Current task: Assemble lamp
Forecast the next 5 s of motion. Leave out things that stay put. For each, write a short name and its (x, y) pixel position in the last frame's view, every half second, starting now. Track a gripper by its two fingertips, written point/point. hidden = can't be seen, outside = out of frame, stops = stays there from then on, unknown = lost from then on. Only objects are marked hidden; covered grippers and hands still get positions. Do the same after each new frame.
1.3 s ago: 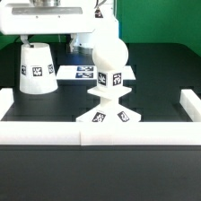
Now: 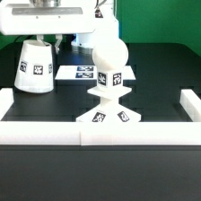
white lamp shade: (35, 67) (45, 54) (52, 47) (59, 40) (73, 24) (86, 14) (93, 7) (99, 4) (116, 11) (125, 34) (123, 48)
white lamp bulb: (110, 61) (110, 61) (110, 61) (110, 61) (113, 61) (122, 61) (127, 61) stops
white lamp base: (109, 110) (109, 110) (109, 110) (109, 110) (112, 110) (120, 111) (125, 111) stops
gripper: (48, 54)/(50, 54) (59, 42)/(61, 41) (65, 28)/(67, 28) (69, 27)/(71, 27) outside outside outside outside outside (144, 9)/(146, 9) (139, 27)/(142, 26)

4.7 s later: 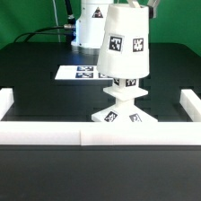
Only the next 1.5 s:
white lamp shade: (125, 43) (122, 51) (114, 60) (107, 67)
white lamp base: (125, 111) (123, 111) (114, 110) (107, 110)
gripper: (142, 20)/(145, 19) (139, 29)/(142, 28) (119, 35)/(139, 31) (112, 31)/(150, 27)

